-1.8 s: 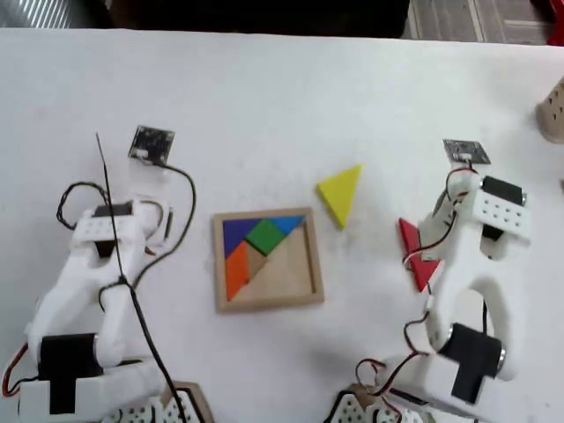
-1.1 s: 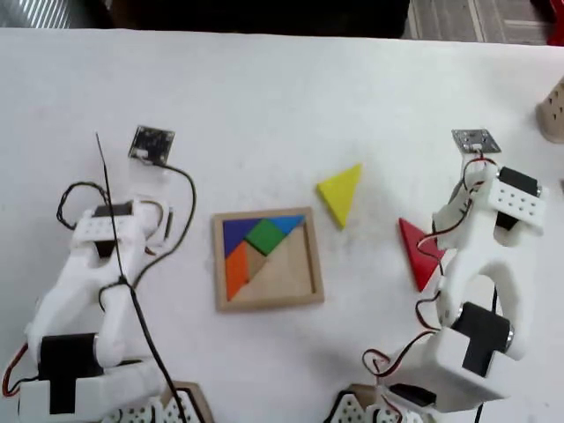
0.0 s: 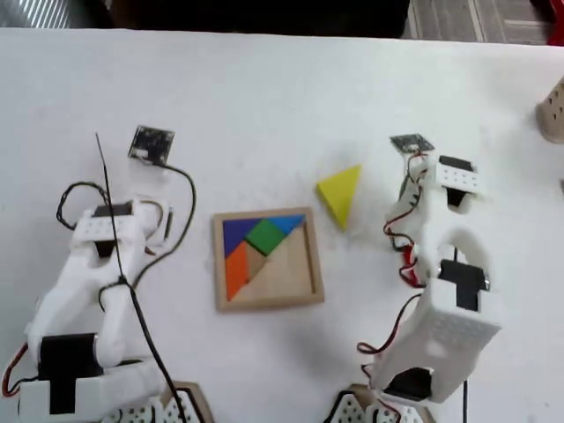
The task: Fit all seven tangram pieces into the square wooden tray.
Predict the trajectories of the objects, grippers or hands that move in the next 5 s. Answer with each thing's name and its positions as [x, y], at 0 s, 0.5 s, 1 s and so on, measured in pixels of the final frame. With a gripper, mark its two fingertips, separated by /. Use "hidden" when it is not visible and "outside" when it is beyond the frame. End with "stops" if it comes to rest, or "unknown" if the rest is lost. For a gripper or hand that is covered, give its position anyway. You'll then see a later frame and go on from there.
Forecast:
large red triangle: [420, 252] [417, 255] [395, 264] [390, 269] [385, 273] [362, 274] [308, 270] [287, 290] [280, 318] [280, 324] [280, 324]
right gripper: [399, 249]/[434, 242] [397, 247]/[428, 240] [375, 253]/[405, 245] [370, 254]/[400, 246] [364, 256]/[394, 248] [339, 260]/[368, 249] [281, 270]/[306, 252] [252, 293]/[275, 271] [246, 298]/[273, 274] [264, 277]/[294, 254] [311, 300]/[339, 279]

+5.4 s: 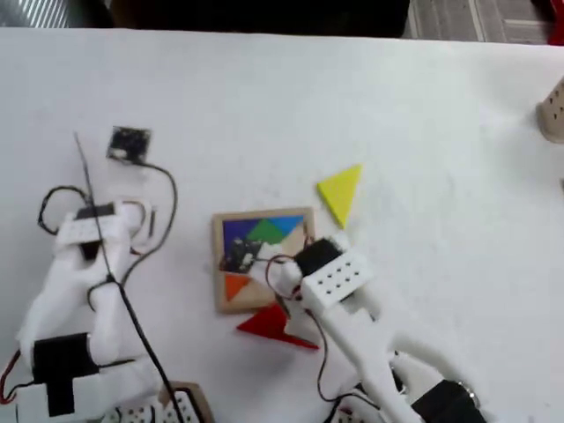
large red triangle: [280, 324] [280, 324] [284, 321] [286, 317] [282, 305] [276, 288] [275, 282] [274, 276] [278, 277] stops
left gripper: [131, 241]/[143, 242] [105, 241]/[116, 239] [100, 241]/[111, 238] [100, 241]/[111, 238] [100, 241]/[111, 238] [100, 241]/[111, 238] [100, 241]/[111, 238] [100, 241]/[111, 238] [112, 236]/[124, 234] [158, 237]/[170, 238] [250, 250]/[261, 254]
right gripper: [301, 338]/[322, 311] [284, 351]/[301, 313] [284, 348]/[298, 310] [286, 342]/[299, 307] [285, 331]/[296, 295] [280, 312]/[288, 276] [274, 300]/[280, 265] [268, 287]/[271, 253] [292, 256]/[307, 228] [352, 258]/[380, 243] [398, 280]/[430, 279]

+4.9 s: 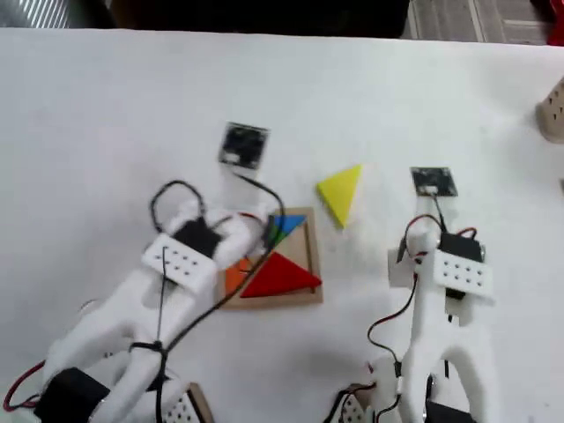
large red triangle: [279, 278] [279, 278] [275, 282] [270, 285] [266, 283] [265, 279] stops
left gripper: [238, 246]/[249, 249] [298, 268]/[308, 274] [288, 273]/[298, 280] [278, 271]/[287, 278] [271, 260]/[281, 267] [270, 259]/[280, 265] [274, 260]/[285, 266] [275, 249]/[286, 255] [268, 247]/[278, 253] [260, 254]/[271, 259] [245, 246]/[255, 250]

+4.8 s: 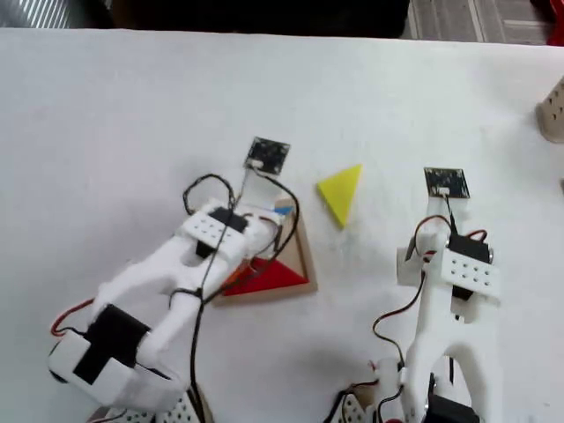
left gripper: [255, 251]/[265, 256] [229, 239]/[240, 242] [195, 224]/[206, 225] [168, 209]/[180, 208] [169, 205]/[181, 204] stops
right gripper: [404, 279]/[435, 279] [397, 268]/[429, 270] [376, 250]/[408, 253] [326, 212]/[358, 217] [322, 198]/[354, 206] [333, 193]/[363, 203] [323, 187]/[354, 193] [329, 202]/[360, 199] [336, 205]/[367, 201] [322, 196]/[354, 193] [326, 203]/[357, 198]

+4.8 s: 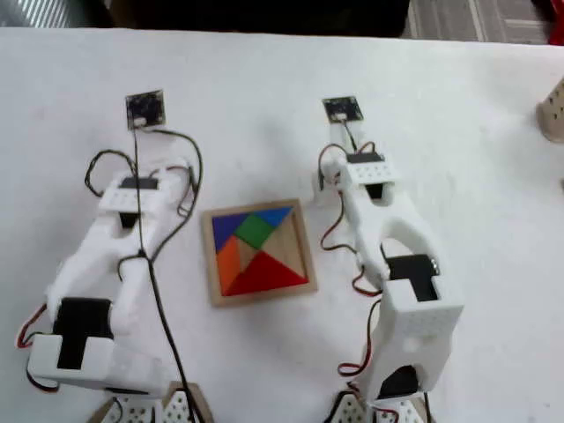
yellow triangle: hidden hidden hidden hidden [370, 179] [370, 179] [371, 179] [375, 177] [379, 172] [379, 161] [377, 160]
right gripper: [322, 204]/[352, 199] [333, 201]/[364, 195] [344, 199]/[375, 191] [350, 196]/[381, 186] [345, 192]/[375, 181] [339, 188]/[369, 178] [339, 186]/[370, 177] [346, 189]/[376, 179] [356, 195]/[385, 185] [374, 192]/[402, 184] [375, 186]/[405, 181]

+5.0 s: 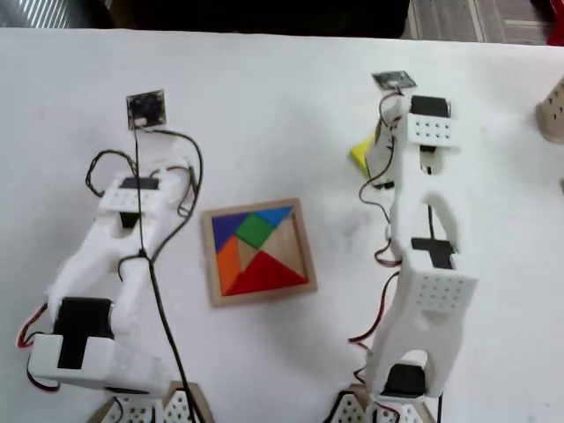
yellow triangle: [377, 160] [382, 160] [385, 159] [385, 158] [384, 167] [382, 167] [382, 167] [381, 167] [392, 188] [403, 209] [410, 221]
right gripper: [375, 186]/[405, 181] [373, 184]/[402, 177] [379, 171]/[409, 164] [382, 161]/[412, 155] [390, 179]/[419, 169] [419, 211]/[443, 202] [396, 175]/[424, 171] [365, 172]/[396, 163] [383, 191]/[412, 184] [401, 210]/[428, 205] [412, 222]/[437, 218]

